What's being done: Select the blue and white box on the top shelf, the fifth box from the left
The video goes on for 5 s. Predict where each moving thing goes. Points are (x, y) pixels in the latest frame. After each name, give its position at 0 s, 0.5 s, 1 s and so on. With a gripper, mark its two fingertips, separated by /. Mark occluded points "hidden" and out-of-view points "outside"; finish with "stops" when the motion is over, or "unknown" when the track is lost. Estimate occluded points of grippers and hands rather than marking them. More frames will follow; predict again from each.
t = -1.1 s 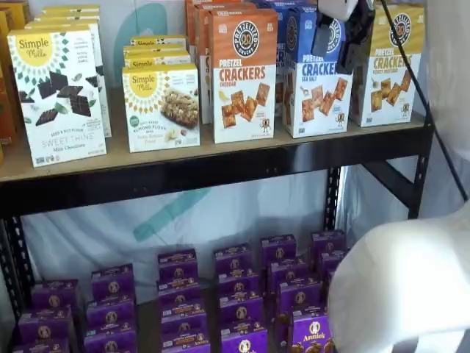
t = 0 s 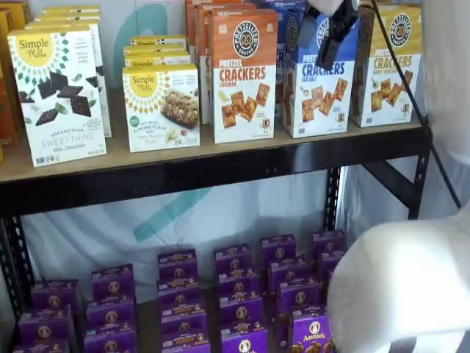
robot gripper: (303, 46)/(323, 68) (294, 15)/(308, 42) (295, 0)/(306, 21) (297, 0)/(307, 19) (300, 1)/(311, 25) (304, 6)/(314, 32) (308, 11)/(322, 39) (311, 17)/(323, 41) (312, 25)/(322, 42) (313, 31)/(320, 43) (314, 32)/(321, 43)

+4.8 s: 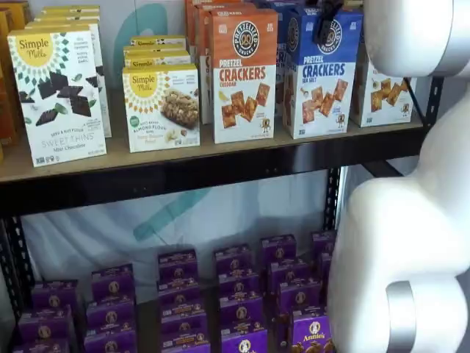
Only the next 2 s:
blue and white pretzel crackers box: (322, 73) (323, 72) (330, 70) (343, 84) (354, 96)
robot gripper: (313, 32)/(319, 43) (316, 32)/(323, 43) (323, 26)/(331, 38) (337, 39)/(345, 51) (348, 49)/(357, 62)

